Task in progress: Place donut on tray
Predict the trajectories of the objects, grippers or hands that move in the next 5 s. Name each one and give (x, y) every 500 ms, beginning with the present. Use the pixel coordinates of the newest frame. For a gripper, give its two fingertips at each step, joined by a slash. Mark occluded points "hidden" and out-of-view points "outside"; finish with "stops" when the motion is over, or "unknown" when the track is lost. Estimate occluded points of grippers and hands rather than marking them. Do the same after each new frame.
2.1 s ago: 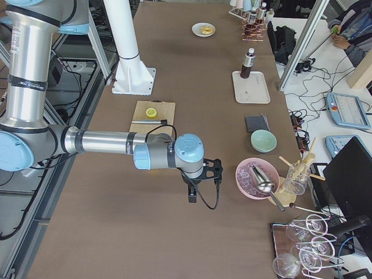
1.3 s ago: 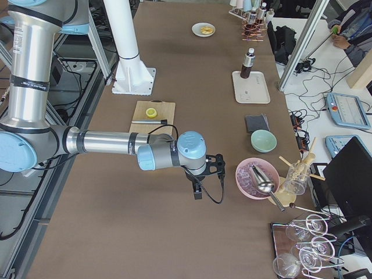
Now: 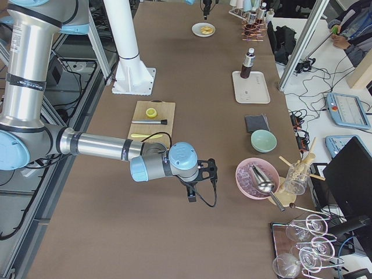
white round plate: (203, 30) (203, 30) (203, 30) (204, 30) (204, 30) (207, 31) (207, 40) (205, 50) (203, 58) (200, 67) (199, 70)
golden donut: (207, 30) (207, 30) (207, 30) (207, 30) (207, 31) (211, 31) (210, 40) (210, 50) (207, 58) (204, 66) (204, 69)
left gripper: (192, 201)/(192, 196) (193, 201)/(192, 195) (193, 200)/(192, 194) (194, 198)/(193, 193) (195, 197)/(195, 191) (204, 182)/(203, 177) (209, 158)/(208, 153) (210, 135)/(210, 130) (204, 115)/(204, 110) (198, 95)/(198, 90) (195, 86)/(195, 81)
right gripper: (206, 20)/(206, 17) (206, 22)/(206, 20) (206, 25)/(206, 22) (206, 25)/(206, 23) (206, 24)/(206, 23) (208, 25)/(208, 24) (206, 33)/(206, 32) (204, 43)/(204, 41) (200, 51)/(200, 50) (196, 60)/(196, 58) (194, 63)/(194, 61)

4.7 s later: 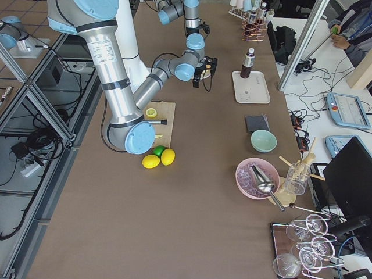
white round plate: (199, 70) (199, 71) (200, 71) (202, 72) (207, 76) (213, 79) (229, 82) (246, 85) (249, 86) (252, 88) (252, 88)
golden donut: (203, 69) (204, 69) (204, 69) (206, 70) (212, 73) (217, 76) (234, 80) (251, 84) (255, 85) (259, 85) (259, 85)
left gripper: (196, 87)/(196, 82) (194, 85)/(195, 80) (193, 83)/(193, 78) (193, 82)/(194, 78) (198, 85)/(198, 82) (202, 88)/(203, 85) (218, 90)/(218, 87) (233, 91)/(234, 89) (236, 92)/(237, 89) (239, 93)/(240, 89) (237, 100)/(238, 96)
right gripper: (195, 63)/(195, 61) (194, 63)/(194, 61) (194, 63)/(194, 61) (194, 62)/(194, 59) (194, 58)/(194, 55) (195, 54)/(195, 51) (196, 54)/(196, 51) (197, 55)/(197, 52) (197, 56)/(197, 53) (198, 56)/(198, 53) (199, 51)/(199, 48)

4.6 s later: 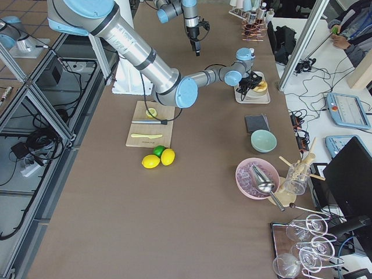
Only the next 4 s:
left gripper: (239, 93)/(241, 90) (237, 101)/(238, 97) (235, 109)/(235, 105) (230, 126)/(231, 121) (222, 159)/(221, 154) (214, 188)/(213, 183) (213, 195)/(212, 189) stops
right gripper: (198, 56)/(198, 53) (200, 51)/(200, 48) (202, 46)/(202, 43) (204, 38)/(204, 35) (207, 24)/(207, 22) (210, 13)/(210, 10) outside outside outside

